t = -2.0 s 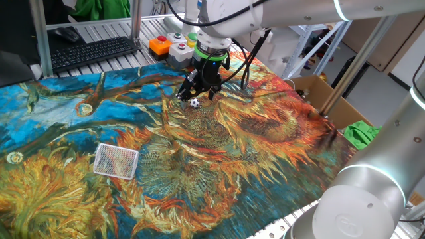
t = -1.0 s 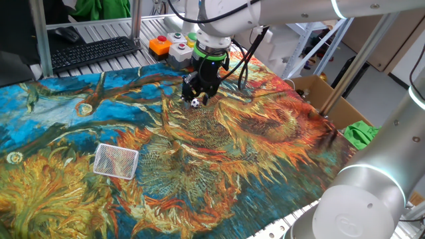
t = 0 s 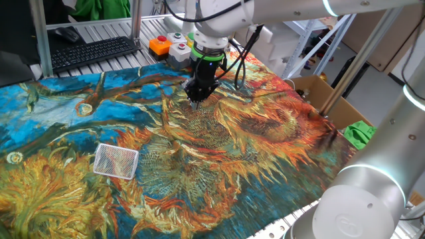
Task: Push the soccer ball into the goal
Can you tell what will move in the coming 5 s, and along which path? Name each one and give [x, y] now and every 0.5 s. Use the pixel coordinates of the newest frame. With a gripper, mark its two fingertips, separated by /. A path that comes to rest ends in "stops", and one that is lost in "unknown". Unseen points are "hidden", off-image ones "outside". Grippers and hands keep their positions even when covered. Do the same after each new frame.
gripper: [195, 109]/[195, 109] [194, 109]/[194, 109] [193, 103]/[193, 103] [192, 96]/[192, 96] [193, 93]/[193, 93] [196, 95]/[196, 95] stops

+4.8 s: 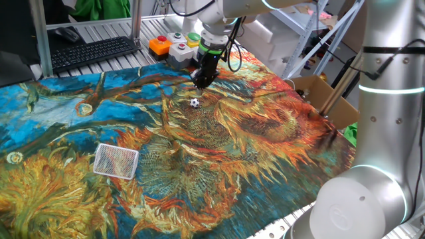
small soccer ball: [195, 103] [195, 103] [195, 103] [195, 103] [197, 105] [199, 108] [201, 111] stops
gripper: [199, 94]/[199, 94] [197, 95]/[197, 95] [197, 96]/[197, 96] [197, 98]/[197, 98] [198, 100]/[198, 100] [197, 103]/[197, 103] [197, 102]/[197, 102] [197, 102]/[197, 102] [197, 102]/[197, 102] [197, 102]/[197, 102] [203, 103]/[203, 103]

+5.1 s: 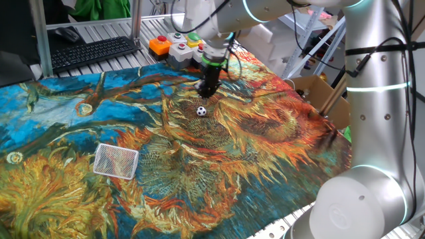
small soccer ball: [201, 112] [201, 112] [201, 112] [198, 113] [192, 114] [186, 115] [181, 114] stops
gripper: [205, 104]/[205, 104] [211, 109]/[211, 109] [210, 109]/[210, 109] [205, 111]/[205, 111] [200, 114]/[200, 114] [194, 119]/[194, 119] [191, 120]/[191, 120] [193, 118]/[193, 118] [192, 113]/[192, 113] stops

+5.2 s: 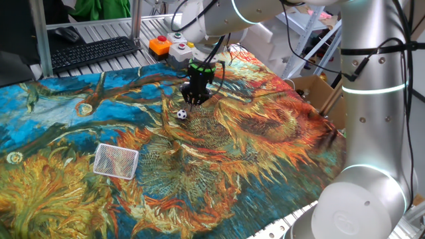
small soccer ball: [182, 114] [182, 114] [182, 119] [183, 126] [188, 130] [191, 134] stops
gripper: [191, 110]/[191, 110] [189, 110]/[189, 110] [184, 115]/[184, 115] [178, 119]/[178, 119] [176, 118]/[176, 118] [179, 118]/[179, 118] [194, 120]/[194, 120] [213, 128]/[213, 128] [213, 134]/[213, 134] [212, 136]/[212, 136] [205, 137]/[205, 137]

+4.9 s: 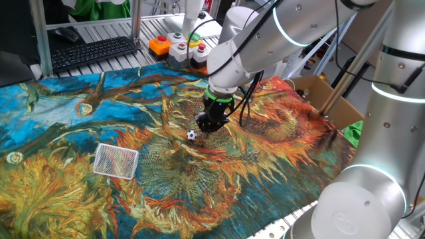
small soccer ball: [192, 135] [192, 135] [181, 135] stops
gripper: [206, 137]/[206, 137] [199, 136]/[199, 136] [191, 136]/[191, 136] stops

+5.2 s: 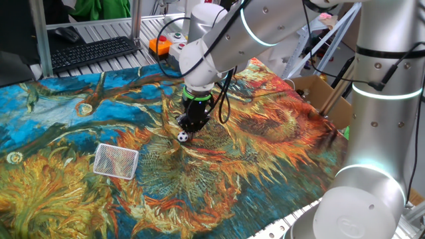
small soccer ball: [183, 137] [183, 137] [176, 140] [169, 143] [162, 145] [155, 144] [150, 141] stops
gripper: [191, 138]/[191, 138] [190, 138]/[190, 138] [186, 139]/[186, 139] [178, 144]/[178, 144] [170, 148]/[170, 148] [163, 150]/[163, 150] [157, 148]/[157, 148] [160, 147]/[160, 147] [165, 142]/[165, 142] [165, 138]/[165, 138] [164, 137]/[164, 137]

